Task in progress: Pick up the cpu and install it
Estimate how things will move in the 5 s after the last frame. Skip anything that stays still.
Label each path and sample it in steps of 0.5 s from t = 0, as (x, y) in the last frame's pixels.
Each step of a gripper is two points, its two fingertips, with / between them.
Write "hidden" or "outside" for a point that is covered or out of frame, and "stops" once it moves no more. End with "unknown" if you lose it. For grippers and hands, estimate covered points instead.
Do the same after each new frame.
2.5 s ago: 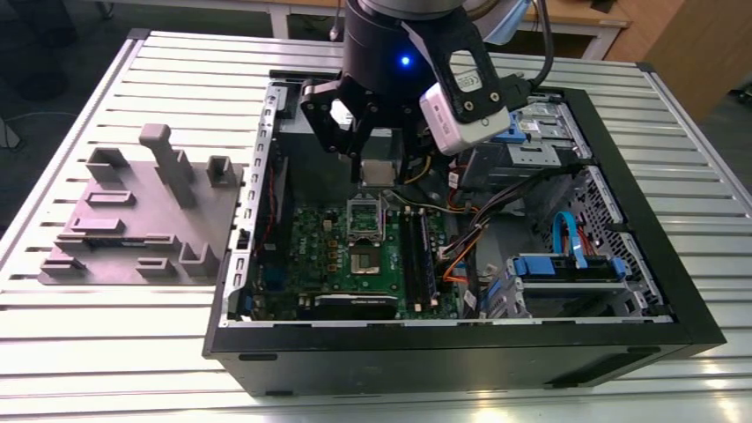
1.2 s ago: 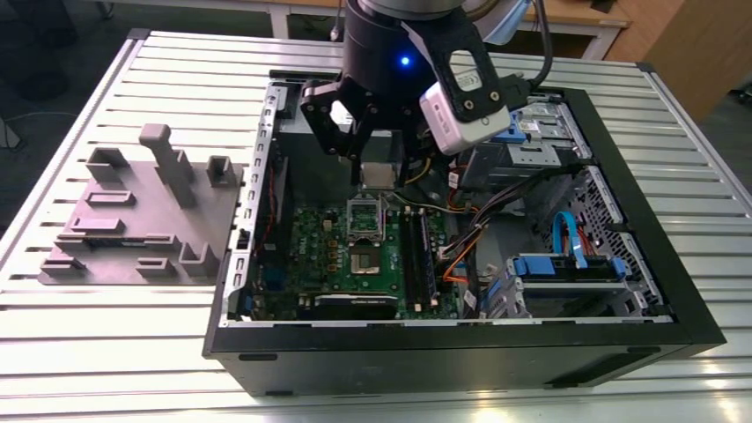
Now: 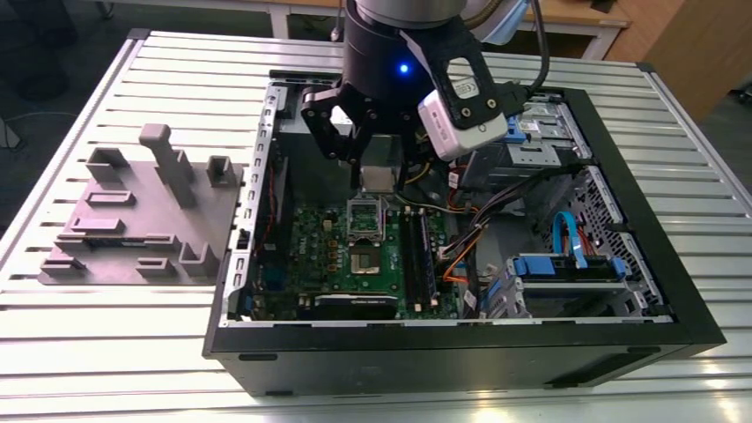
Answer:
square silver CPU chip: (377, 179) (377, 179) (377, 179) (377, 180) (377, 181) (377, 182) (377, 183) (377, 184) (376, 187) (376, 191) (375, 195)
gripper: (397, 188)/(359, 187) (397, 188)/(359, 187) (397, 188)/(359, 187) (397, 188)/(359, 187) (397, 190)/(359, 188) (397, 192)/(360, 191) (397, 192)/(360, 191) (396, 193)/(360, 191) (396, 196)/(359, 194) (395, 199)/(359, 198) (394, 204)/(359, 203)

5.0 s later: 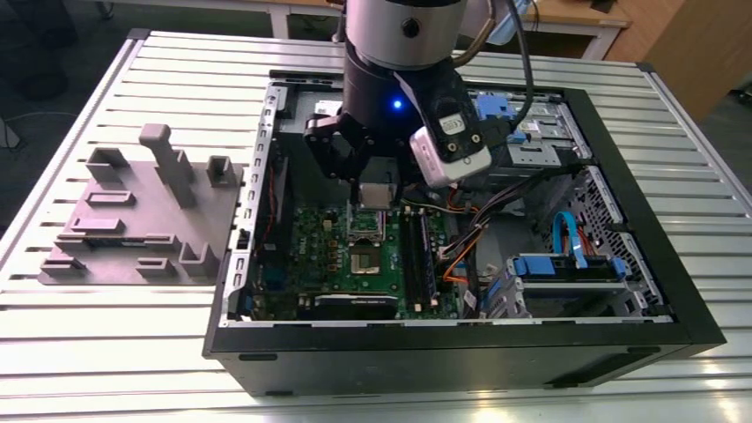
square silver CPU chip: (375, 195) (375, 198) (375, 200) (375, 201) (375, 201) (376, 202) (377, 202) (377, 203) (377, 204) (377, 207) (376, 211)

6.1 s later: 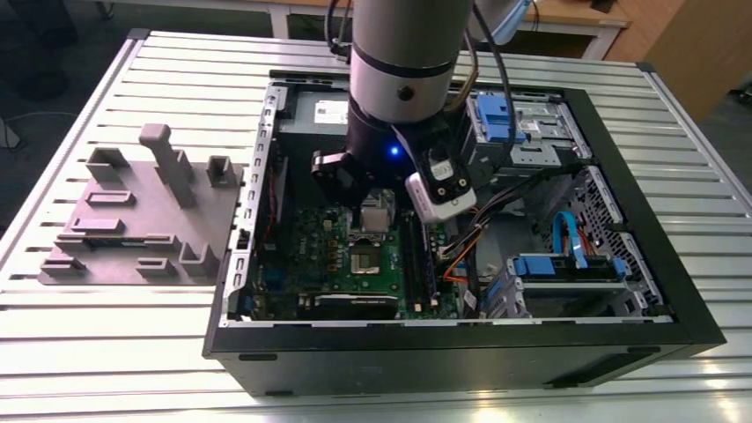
square silver CPU chip: (375, 220) (374, 222) (374, 223) (374, 223) (374, 224) (374, 225) (373, 227) (373, 228) (373, 230) (372, 231) (372, 237)
gripper: (393, 227)/(361, 226) (393, 229)/(361, 228) (393, 229)/(361, 229) (393, 230)/(361, 229) (393, 230)/(361, 229) (392, 230)/(361, 229) (391, 232)/(360, 231) (391, 236)/(360, 235) (391, 236)/(360, 235) (390, 239)/(360, 238) (390, 242)/(360, 242)

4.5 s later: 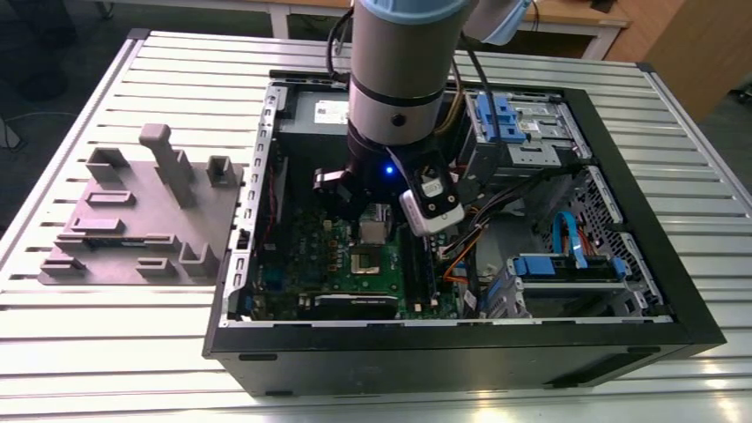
square silver CPU chip: (372, 231) (372, 237) (371, 241) (370, 244) (370, 248) (369, 251) (368, 253) stops
gripper: (390, 239)/(360, 238) (390, 242)/(360, 242) (389, 247)/(359, 246) (388, 251)/(359, 250) (388, 255)/(359, 254) (386, 258)/(357, 257) (385, 258)/(356, 258) (385, 260)/(356, 260) stops

